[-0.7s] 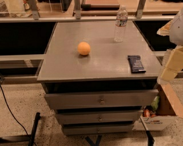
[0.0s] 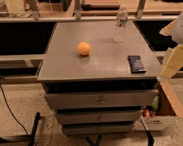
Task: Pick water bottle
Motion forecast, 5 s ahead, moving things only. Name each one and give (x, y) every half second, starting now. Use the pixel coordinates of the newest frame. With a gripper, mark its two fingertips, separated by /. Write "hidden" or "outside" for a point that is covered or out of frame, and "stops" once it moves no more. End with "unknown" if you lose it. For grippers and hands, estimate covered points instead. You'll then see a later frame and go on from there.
robot gripper: (160, 79)/(160, 33) (157, 65)/(160, 23) (153, 54)/(161, 14) (148, 46)/(163, 7) (142, 40)/(159, 5) (135, 34)/(152, 5) (127, 31)/(144, 6) (121, 30)/(137, 9) (117, 31)/(134, 12) (115, 31)/(132, 14) (115, 30)/(129, 17)

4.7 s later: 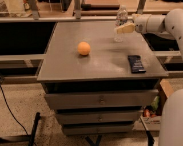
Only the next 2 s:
clear plastic water bottle: (121, 25) (120, 24) (120, 23) (120, 22) (121, 21)
robot gripper: (115, 31)/(132, 15) (115, 29)/(128, 17) (116, 27)/(124, 19) (116, 26)/(122, 20) (118, 25)/(124, 18)

